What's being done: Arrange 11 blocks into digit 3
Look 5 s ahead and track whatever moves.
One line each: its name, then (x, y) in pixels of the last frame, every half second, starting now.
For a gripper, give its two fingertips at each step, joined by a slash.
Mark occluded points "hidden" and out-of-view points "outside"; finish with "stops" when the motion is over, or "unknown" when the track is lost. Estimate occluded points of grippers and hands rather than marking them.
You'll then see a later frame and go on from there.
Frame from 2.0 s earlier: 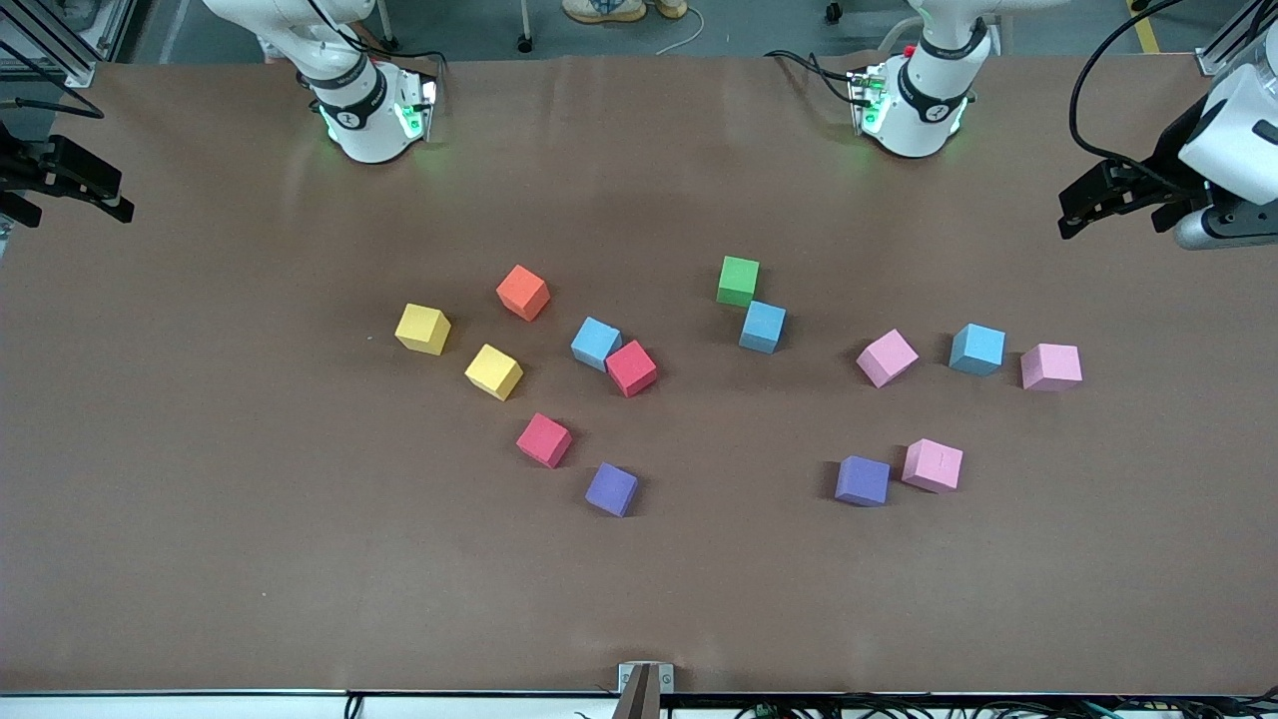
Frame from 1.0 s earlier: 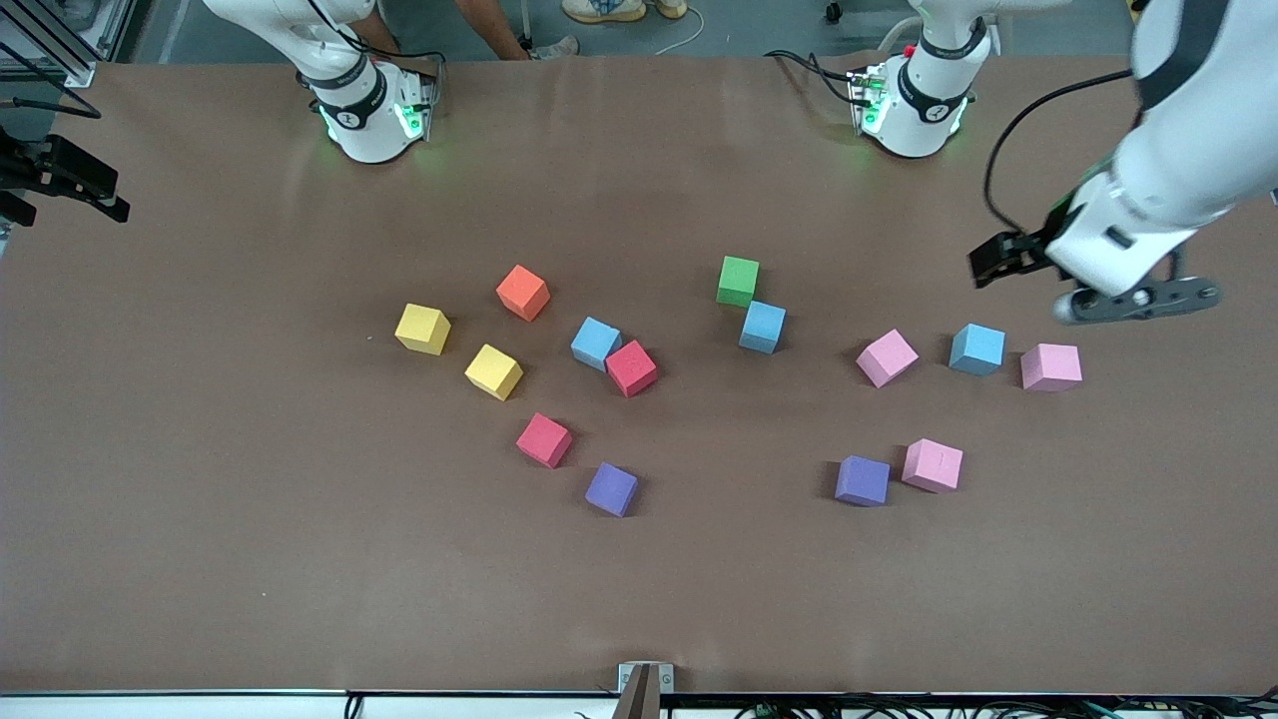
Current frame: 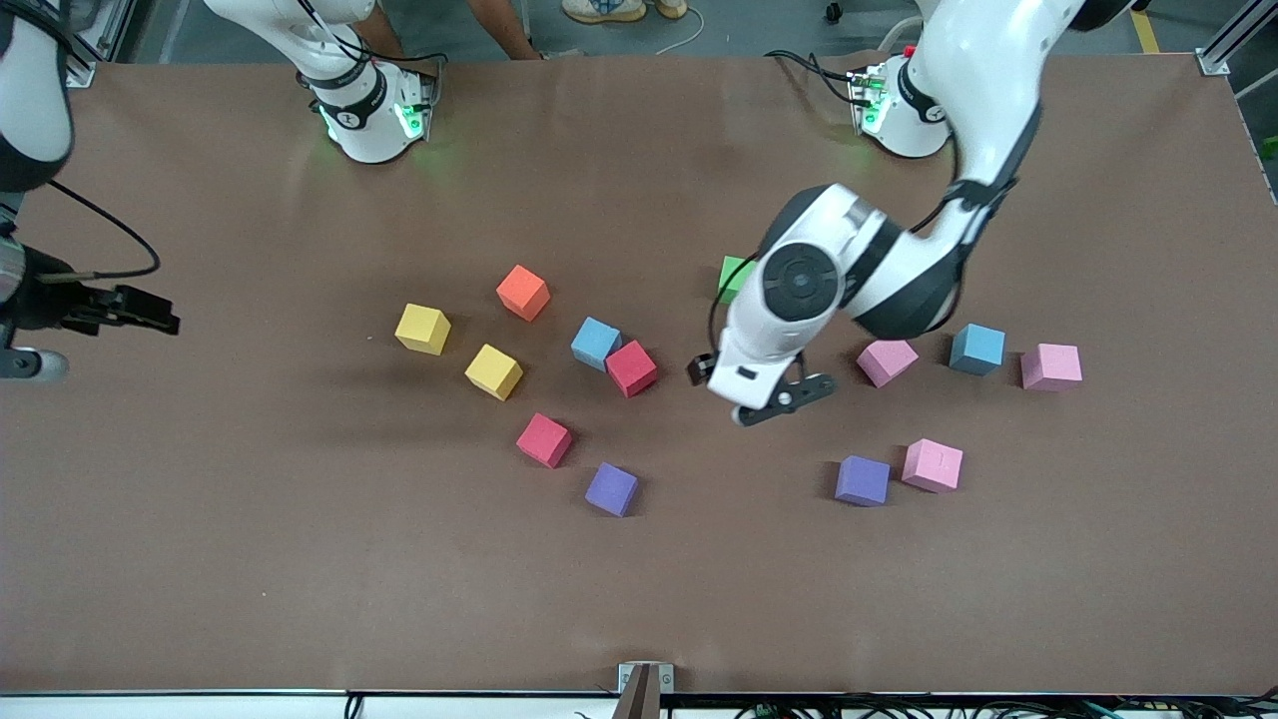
red cube: (631, 367) (631, 367) (631, 367) (631, 367) hidden (659, 316) (657, 296) stops
robot's left gripper: (710, 376)/(765, 354) (633, 375)/(679, 347) (615, 373)/(657, 343) (616, 381)/(653, 354) (630, 371)/(659, 359) (645, 313)/(674, 310) (645, 291)/(673, 293) (637, 291)/(665, 293) (635, 289)/(663, 291) (633, 288)/(667, 290) (622, 291)/(674, 293)
robot's right gripper: (99, 327)/(173, 327) (238, 365)/(304, 378) (275, 381)/(336, 400) (318, 381)/(376, 403) (377, 376)/(432, 396) (437, 370)/(488, 392) (508, 364)/(555, 386) (545, 342)/(591, 365) (546, 341)/(591, 364) (543, 345)/(589, 368) (558, 343)/(600, 367)

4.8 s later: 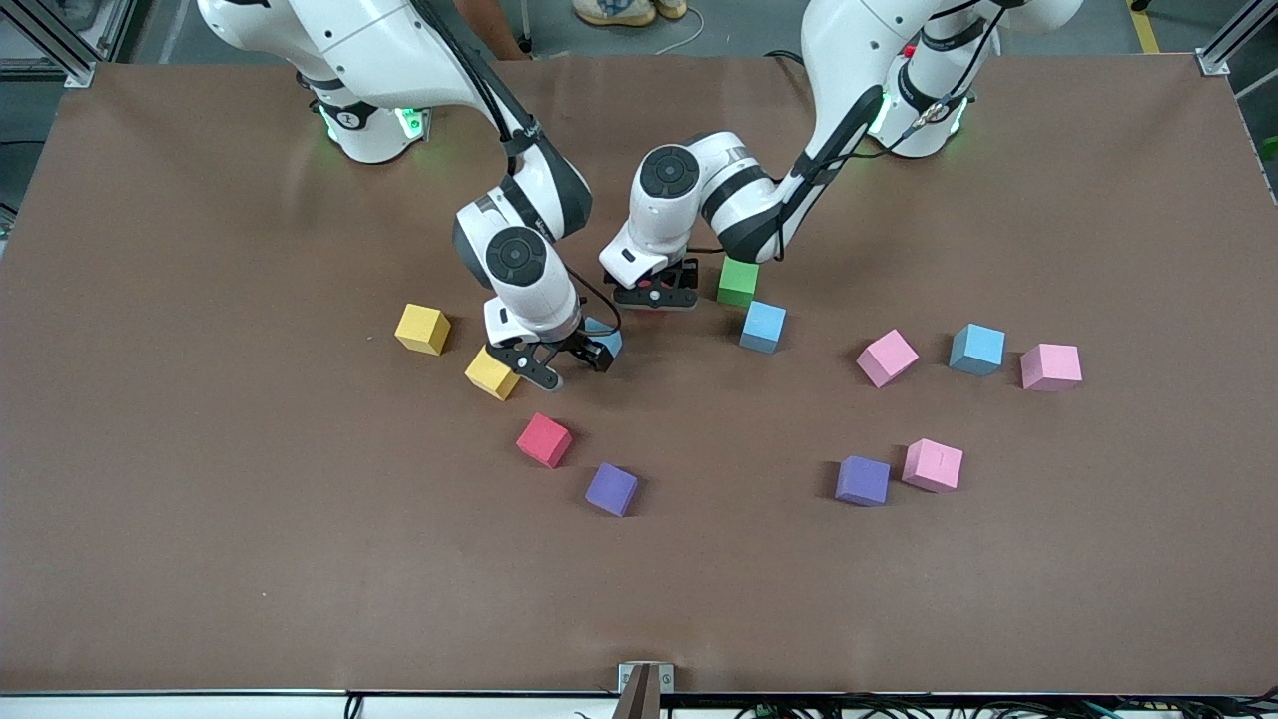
light blue cube: (595, 344) (595, 344) (595, 347) (595, 349) (590, 348) (569, 345) (549, 324) (561, 303) (589, 296) (601, 293) (608, 291)
robot's left gripper: (622, 289)/(672, 291) (650, 298)/(705, 296) (752, 333)/(808, 315) (740, 304)/(795, 292) (730, 287)/(782, 286) (708, 276)/(756, 283) (711, 277)/(760, 285) (726, 280)/(766, 282) (722, 277)/(749, 275) (709, 294)/(734, 282) (708, 299)/(723, 276)
robot's right gripper: (553, 342)/(596, 366) (561, 345)/(603, 369) (576, 339)/(620, 360) (580, 336)/(624, 352) (584, 338)/(613, 351) (554, 336)/(571, 362) (538, 307)/(544, 337) (559, 291)/(557, 321) (590, 280)/(589, 309) (601, 278)/(600, 307) (607, 277)/(606, 306)

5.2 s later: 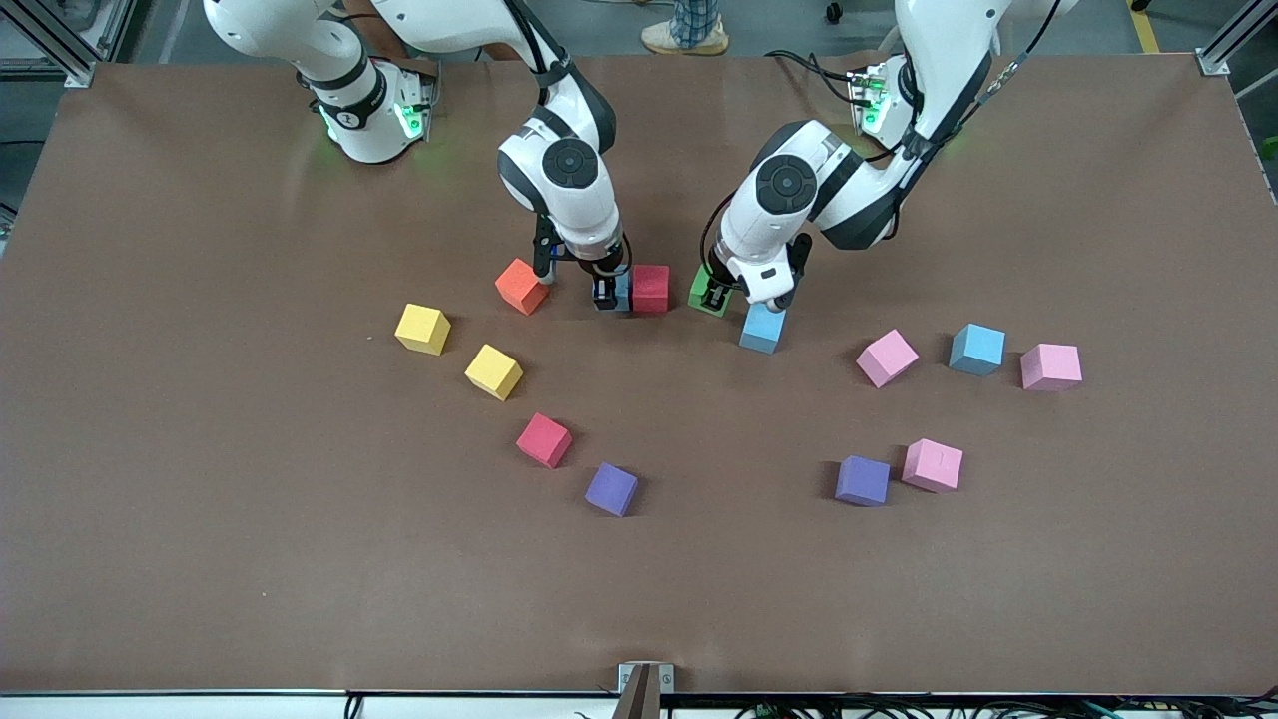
green cube: (711, 292) (707, 291) (697, 294) (687, 290) stops
robot's left gripper: (707, 301)/(716, 275) (708, 303)/(708, 276) (698, 308)/(695, 281) (688, 300)/(687, 273) (687, 304)/(686, 277) (685, 307)/(685, 281) (685, 310)/(685, 277) (680, 313)/(683, 266) (674, 308)/(678, 261) (672, 322)/(684, 270) (734, 373)/(755, 319)
robot's right gripper: (611, 275)/(610, 304) (612, 274)/(612, 303) (614, 275)/(614, 304) (614, 275)/(614, 305) (614, 269)/(614, 313) (611, 256)/(612, 302) (576, 244)/(589, 292) (518, 240)/(552, 276) (499, 259)/(538, 285) (500, 274)/(536, 297) (505, 291)/(532, 303)

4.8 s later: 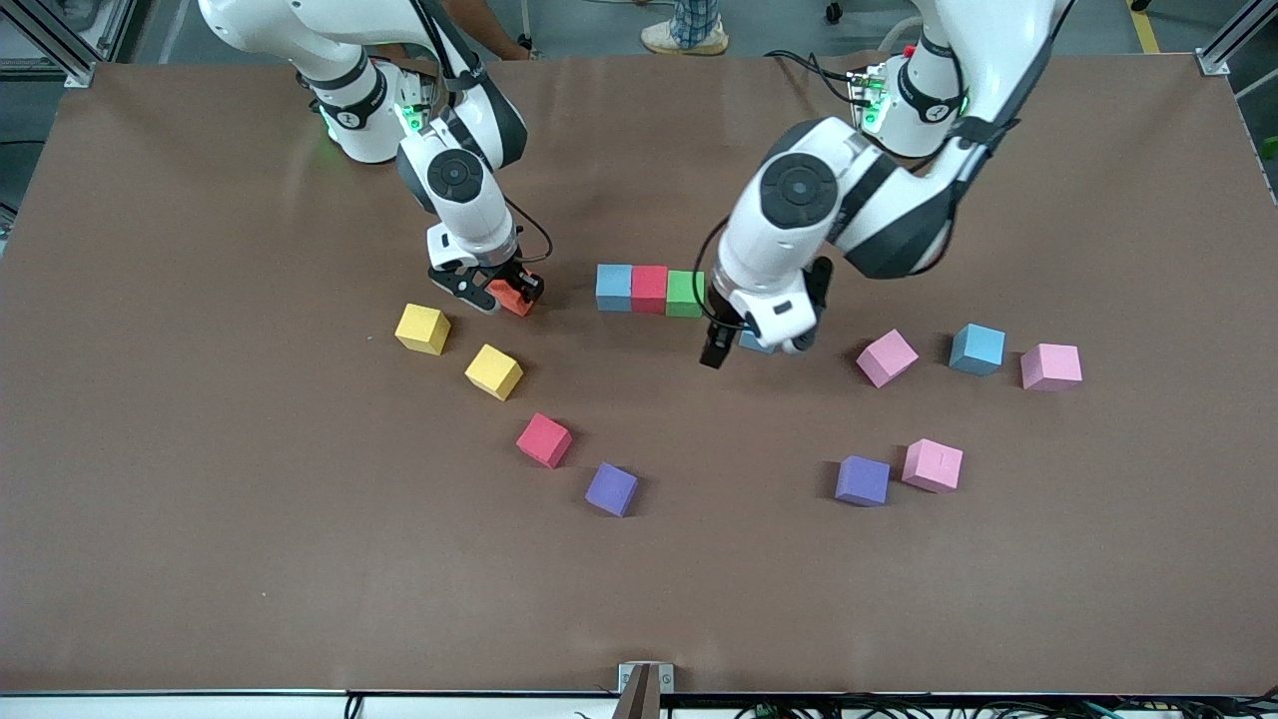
orange cube: (513, 290) (536, 307) (570, 331) (599, 335) (610, 328) stops
robot's left gripper: (707, 355)/(724, 300) (771, 387)/(802, 334) (859, 421)/(903, 375) (887, 428)/(940, 392) (881, 428)/(936, 395) (874, 423)/(929, 391) (872, 422)/(927, 391) (877, 425)/(932, 393) (874, 424)/(929, 392) (872, 423)/(927, 391) (860, 419)/(916, 388)
robot's right gripper: (502, 285)/(527, 299) (516, 300)/(546, 308) (559, 342)/(592, 344) (584, 343)/(616, 344) (596, 333)/(627, 334) stops

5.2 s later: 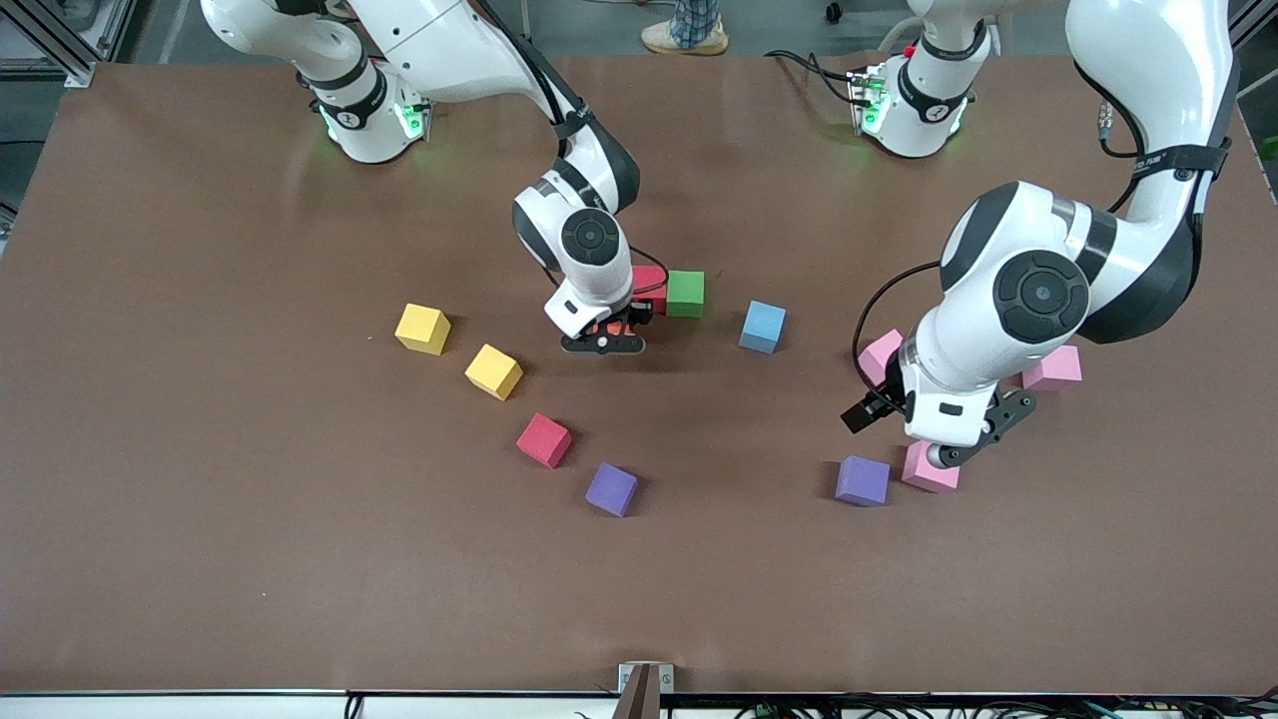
light blue cube: (763, 326) (763, 326) (763, 326) (763, 326) (763, 326) (763, 326) (763, 326) (761, 324) (759, 323) (759, 353) (766, 373)
robot's left gripper: (856, 419)/(907, 382) (828, 399)/(875, 359) (797, 372)/(836, 329) (782, 357)/(814, 312) (775, 351)/(799, 306) (768, 347)/(790, 303) (766, 345)/(789, 302) (760, 340)/(782, 300) (758, 337)/(773, 310) (760, 367)/(776, 342) (766, 388)/(784, 362)
robot's right gripper: (597, 325)/(628, 325) (597, 324)/(628, 325) (596, 322)/(627, 324) (596, 322)/(627, 323) (588, 321)/(627, 322) (582, 322)/(632, 324) (567, 335)/(621, 340) (488, 377)/(544, 393) (489, 404)/(535, 436) (507, 434)/(548, 468) (518, 433)/(559, 466)

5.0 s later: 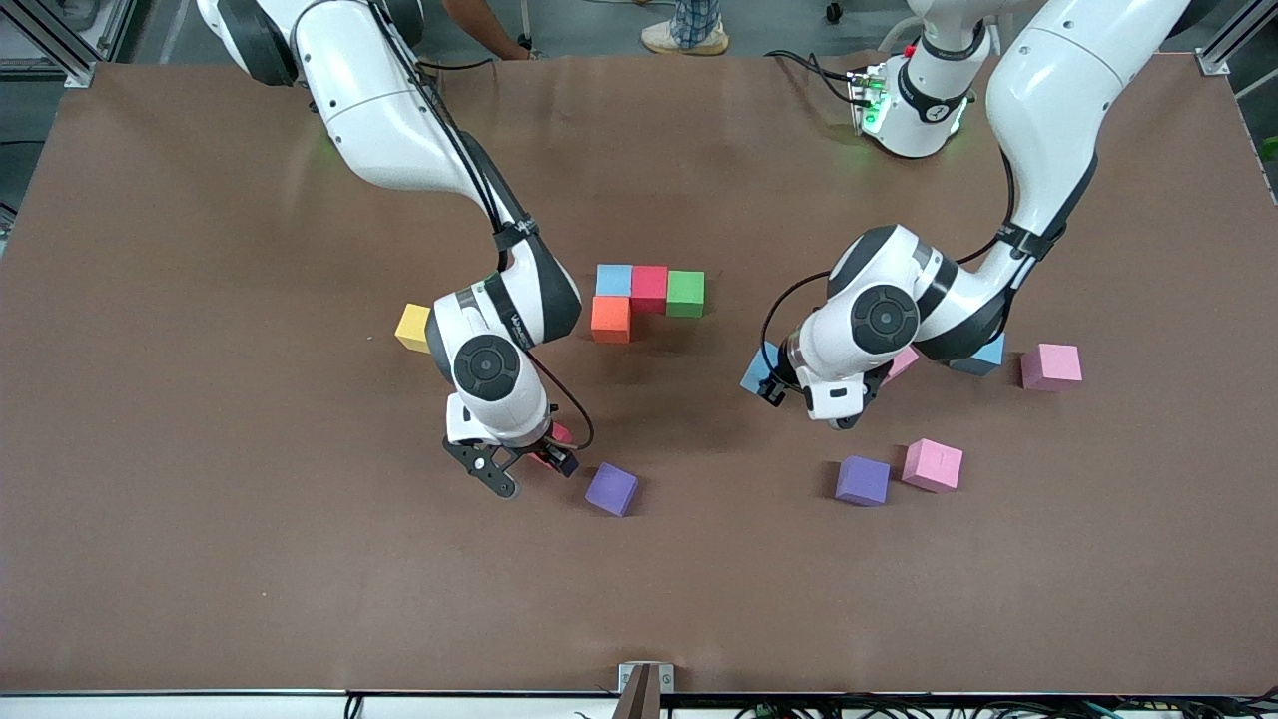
light blue cube: (765, 372) (776, 385) (783, 391) (787, 393) stops
red cube: (543, 439) (543, 441) (556, 433) (577, 415) (595, 387) (602, 371) (606, 361) stops
robot's left gripper: (766, 387)/(783, 361) (775, 404)/(792, 377) (791, 411)/(809, 383) stops
robot's right gripper: (518, 433)/(559, 466) (520, 428)/(562, 457) (526, 432)/(552, 449) (571, 407)/(599, 410) (576, 382)/(605, 380) (582, 373)/(610, 373) (588, 367)/(616, 368) (592, 355)/(619, 356) stops

